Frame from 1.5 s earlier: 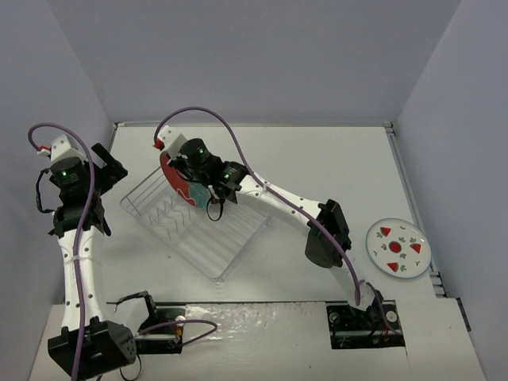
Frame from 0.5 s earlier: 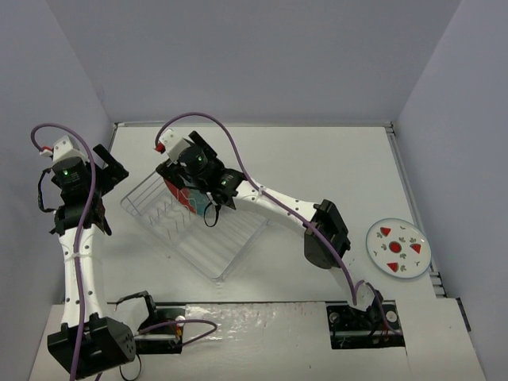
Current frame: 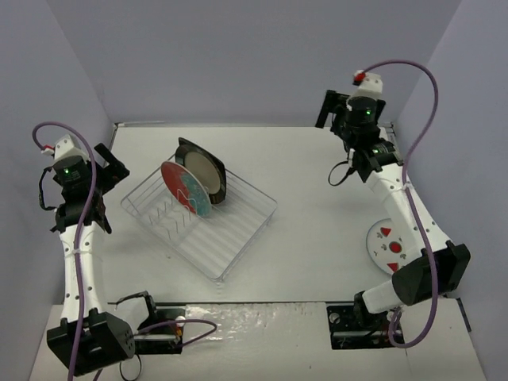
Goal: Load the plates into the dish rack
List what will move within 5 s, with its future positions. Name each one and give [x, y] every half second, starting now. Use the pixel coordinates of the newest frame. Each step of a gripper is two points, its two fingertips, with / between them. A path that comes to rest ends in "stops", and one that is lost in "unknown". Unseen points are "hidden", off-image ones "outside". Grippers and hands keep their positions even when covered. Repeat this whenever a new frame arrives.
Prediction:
white watermelon-pattern plate: [398, 248] [398, 248] [398, 248] [398, 248] [398, 247] [397, 246] [361, 219] [340, 206] [321, 195] [316, 207] [311, 209]
robot's left gripper: [94, 182]/[120, 163] [101, 176]/[125, 158] [98, 169]/[123, 151] [97, 165]/[122, 147] [96, 150]/[121, 133] [94, 146]/[120, 129] [94, 143]/[119, 126] [114, 141]/[139, 127] [185, 113]/[210, 112] [246, 129]/[268, 135] [270, 158]/[291, 166]
robot's right gripper: [319, 113]/[352, 118] [363, 187]/[389, 193] [371, 217]/[396, 224] [381, 217]/[399, 224] [384, 220]/[389, 223] [381, 225]/[383, 226] [337, 203]/[339, 203] [309, 198]/[311, 198] [298, 190]/[300, 190] [293, 204]/[296, 203] [289, 209]/[292, 208]

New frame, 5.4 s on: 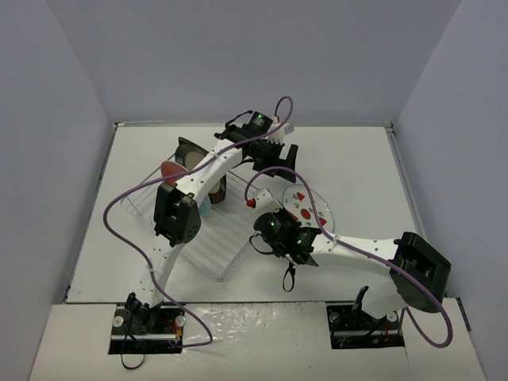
white watermelon-pattern plate: [308, 210] [309, 208] [303, 201] [302, 197] [298, 182] [277, 160] [230, 143] [175, 127] [149, 135] [161, 147] [162, 145]
robot's left gripper: [275, 178]/[296, 183] [281, 185]/[301, 190] [287, 188]/[298, 191] [295, 186]/[297, 187] [293, 169]/[295, 170] [272, 136]/[273, 138] [227, 124]/[229, 126] [159, 109]/[164, 111] [131, 123]/[136, 125] [139, 125]/[142, 128] [148, 127]/[150, 130]
robot's right gripper: [285, 212]/[287, 211] [284, 211]/[286, 209] [278, 207]/[279, 205] [276, 206]/[279, 204] [256, 209]/[283, 194] [285, 197]/[319, 185] [302, 189]/[339, 184] [305, 169]/[342, 169] [295, 163]/[328, 163] [283, 163]/[314, 161] [276, 162]/[305, 158]

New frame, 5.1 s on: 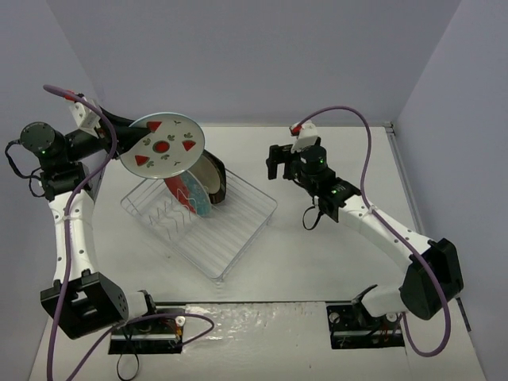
white watermelon-pattern plate: [162, 145] [169, 149] [173, 150] [181, 148] [192, 140] [187, 142] [143, 179] [153, 187] [162, 193] [166, 202] [168, 206]
robot's left gripper: [148, 124]/[150, 128] [157, 126]/[159, 130] [164, 128]/[166, 131] [159, 114]/[172, 143] [123, 84]/[153, 97] [70, 115]/[99, 98] [39, 134]/[69, 112] [43, 137]/[73, 117] [45, 137]/[76, 118] [46, 135]/[77, 116] [49, 134]/[80, 116]
robot's right gripper: [267, 161]/[295, 155] [206, 158]/[221, 135] [196, 151]/[201, 129] [198, 146]/[199, 142] [218, 127]/[221, 125] [192, 148]/[195, 145] [154, 185]/[156, 181] [168, 190]/[171, 187] [171, 192]/[174, 189] [174, 205]/[177, 203] [169, 211]/[184, 200]

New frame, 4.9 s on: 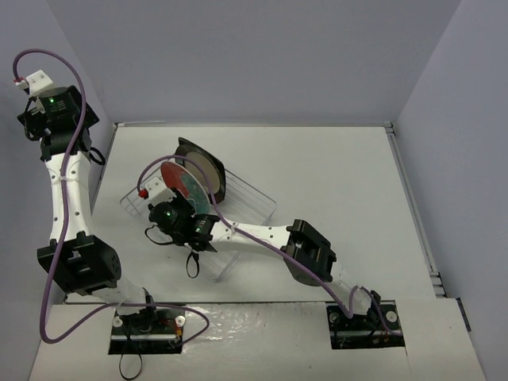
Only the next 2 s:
robot's left gripper: [49, 134]/[80, 116] [50, 134]/[81, 116] [56, 132]/[88, 116] [76, 132]/[107, 120] [97, 161]/[125, 147]
robot's right gripper: [172, 206]/[180, 200] [161, 216]/[185, 197] [152, 191]/[177, 166] [289, 147]/[317, 150] [324, 159]/[351, 170]

